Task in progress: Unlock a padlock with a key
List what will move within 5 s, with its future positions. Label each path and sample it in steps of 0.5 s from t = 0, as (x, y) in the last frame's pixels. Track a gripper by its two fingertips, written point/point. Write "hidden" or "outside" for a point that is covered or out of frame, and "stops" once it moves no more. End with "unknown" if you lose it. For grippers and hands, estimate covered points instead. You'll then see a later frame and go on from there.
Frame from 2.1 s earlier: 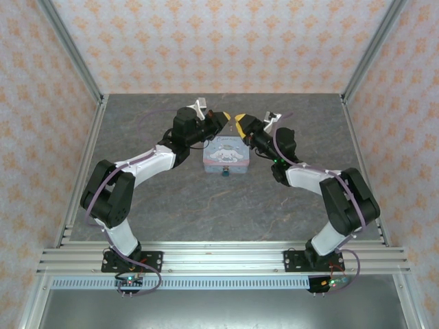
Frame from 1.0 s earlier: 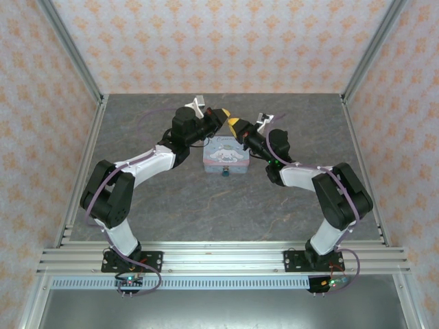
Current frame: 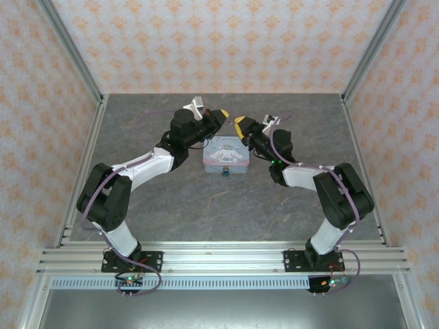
robot's right gripper: (233, 122)/(234, 125) (232, 118)/(233, 121) (226, 120)/(227, 123) stops

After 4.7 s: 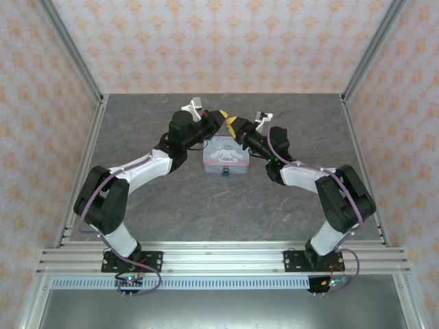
small silver keys on ring: (228, 121) (227, 121) (227, 121) (226, 125) (227, 129) (231, 133) (236, 140) (240, 146) stops
robot's left gripper: (229, 115)/(229, 115) (229, 115)/(229, 115) (229, 116)/(229, 116) (227, 120)/(227, 120) (221, 123)/(226, 116) (212, 128)/(222, 116) (209, 167)/(227, 165) (213, 182)/(230, 185) (218, 179)/(234, 183) (220, 170)/(235, 173) (224, 168)/(237, 171)
robot's right gripper: (225, 123)/(226, 124) (224, 123)/(225, 125) (225, 125)/(225, 125) (226, 128)/(226, 128) (228, 128)/(228, 128) (230, 134)/(230, 134) (237, 138)/(237, 138) (239, 146)/(239, 146) (237, 150)/(237, 150) (238, 145)/(238, 145) (238, 145)/(238, 145)

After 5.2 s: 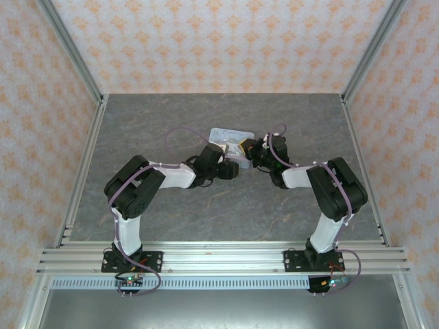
robot's left gripper: (226, 167)/(239, 170) (230, 166)/(243, 168) (236, 168)/(248, 168) (238, 166)/(248, 164) (238, 168)/(246, 164) (239, 167)/(246, 164) (238, 169)/(246, 165) (238, 168)/(244, 166) (238, 168)/(244, 165) (239, 167)/(243, 165) (242, 165)/(242, 165)

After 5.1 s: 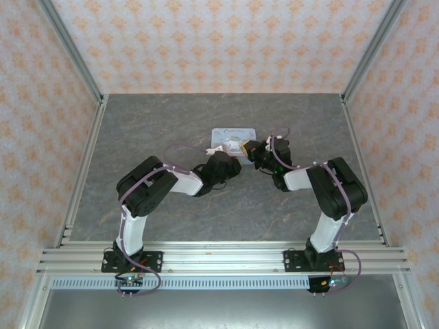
small silver keys on ring: (240, 145) (244, 159) (246, 172) (246, 176) (246, 174) (245, 173) (243, 170) (242, 166) stops
robot's right gripper: (240, 146)/(240, 146) (249, 155)/(249, 155) (247, 175)/(247, 175) (246, 177)/(246, 177) (246, 175)/(246, 175) (244, 174)/(244, 174) (244, 171)/(244, 171) (242, 167)/(242, 167) stops

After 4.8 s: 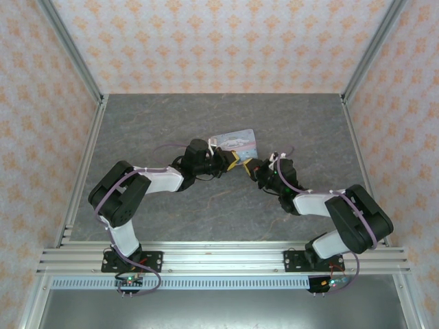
small silver keys on ring: (241, 163) (241, 162) (240, 161) (240, 161) (240, 161) (241, 162) (245, 168) (247, 173) (243, 167) stops
robot's right gripper: (242, 164)/(242, 164) (242, 163)/(242, 163) (241, 163)/(241, 163) (241, 163)/(241, 163) (241, 163)/(241, 163) (241, 162)/(241, 162) (247, 169)/(247, 169) (247, 173)/(247, 173) (243, 168)/(243, 168) stops

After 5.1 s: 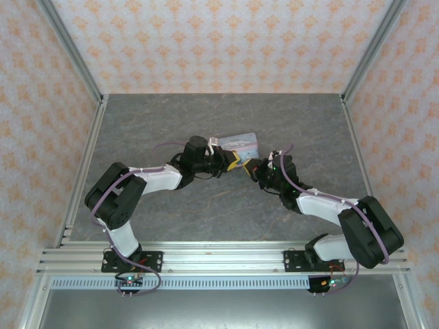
light blue cartoon tin box: (236, 151) (236, 151) (235, 151) (235, 151) (235, 150) (234, 150) (233, 147) (232, 146) (230, 144) (228, 143) (226, 143)
small blue padlock: (238, 158) (238, 158) (237, 158) (237, 158) (237, 158) (237, 157) (235, 154) (234, 151) (233, 149) (230, 147) (229, 147)
small silver keys on ring: (242, 164) (242, 165) (242, 164) (242, 164) (242, 164) (242, 163) (240, 160) (239, 156) (237, 154) (235, 152) (234, 152)
robot's left gripper: (241, 162)/(241, 161) (240, 162)/(241, 161) (240, 162)/(241, 161) (240, 162)/(241, 161) (240, 162)/(241, 161) (240, 162)/(240, 161) (238, 158)/(239, 158) (238, 155)/(239, 154) (237, 153)/(237, 152) (233, 149)/(234, 148) (233, 151)/(233, 150)
robot's right gripper: (242, 166)/(242, 166) (243, 168)/(243, 168) (242, 165)/(242, 165) (242, 165)/(242, 165) (242, 164)/(242, 164) (241, 164)/(241, 164) (239, 161)/(239, 161) (239, 157)/(239, 157) (238, 155)/(238, 155) (233, 151)/(233, 151) (234, 153)/(234, 153)

